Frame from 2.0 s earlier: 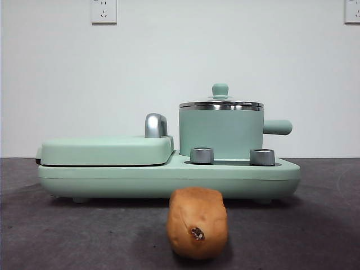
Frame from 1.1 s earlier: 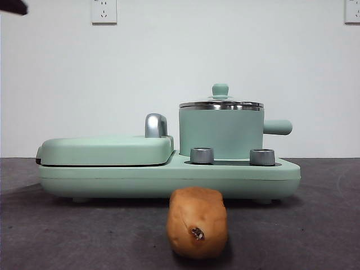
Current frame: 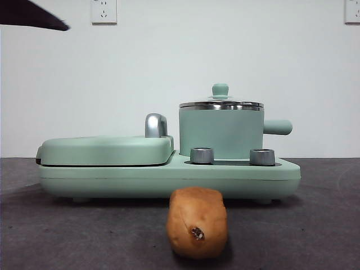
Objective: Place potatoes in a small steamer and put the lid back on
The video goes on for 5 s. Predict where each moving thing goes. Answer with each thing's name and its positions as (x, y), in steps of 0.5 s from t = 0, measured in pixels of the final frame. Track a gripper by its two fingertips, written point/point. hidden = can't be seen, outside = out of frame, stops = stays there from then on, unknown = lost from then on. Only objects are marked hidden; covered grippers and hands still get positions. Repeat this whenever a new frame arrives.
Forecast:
glass pot lid with green knob: (221, 100) (221, 100) (221, 100) (221, 100) (221, 100) (221, 100) (222, 100) (222, 100) (222, 100) (219, 87) (211, 58)
left gripper: (69, 28)/(84, 0) (132, 37)/(160, 1) (179, 52)/(211, 31) (200, 81)/(232, 69) (205, 93)/(235, 84) (209, 96)/(233, 91) (212, 96)/(232, 94) (214, 96)/(230, 94) (214, 96)/(229, 94) (211, 79)/(226, 77) (202, 47)/(218, 44)

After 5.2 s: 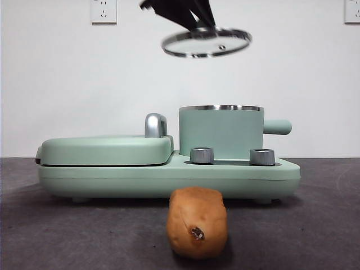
glass pot lid with green knob: (206, 43) (161, 25) (114, 15) (98, 17) (99, 17) (99, 17) (99, 17) (103, 16) (135, 27) (196, 61) (222, 90)
orange-brown potato: (197, 223) (197, 223) (197, 223) (197, 223) (214, 150) (225, 73) hidden hidden hidden hidden hidden
left gripper: (197, 32)/(214, 28) outside outside outside outside outside outside outside outside (186, 50)/(203, 48) (213, 81)/(229, 78)
right gripper: outside (272, 65)/(304, 76) (172, 116)/(242, 138) (159, 232)/(233, 232) (191, 163)/(233, 152) (211, 94)/(238, 89) (213, 100)/(240, 100) (249, 41)/(291, 51) (304, 1)/(354, 15) outside outside

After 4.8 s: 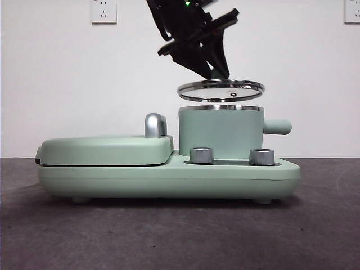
glass pot lid with green knob: (220, 89) (225, 91) (221, 98) stops
left gripper: (211, 80)/(228, 78) (215, 82)/(232, 80) (211, 94)/(228, 93) (211, 96)/(228, 94) (210, 97)/(229, 94) outside outside outside outside outside outside

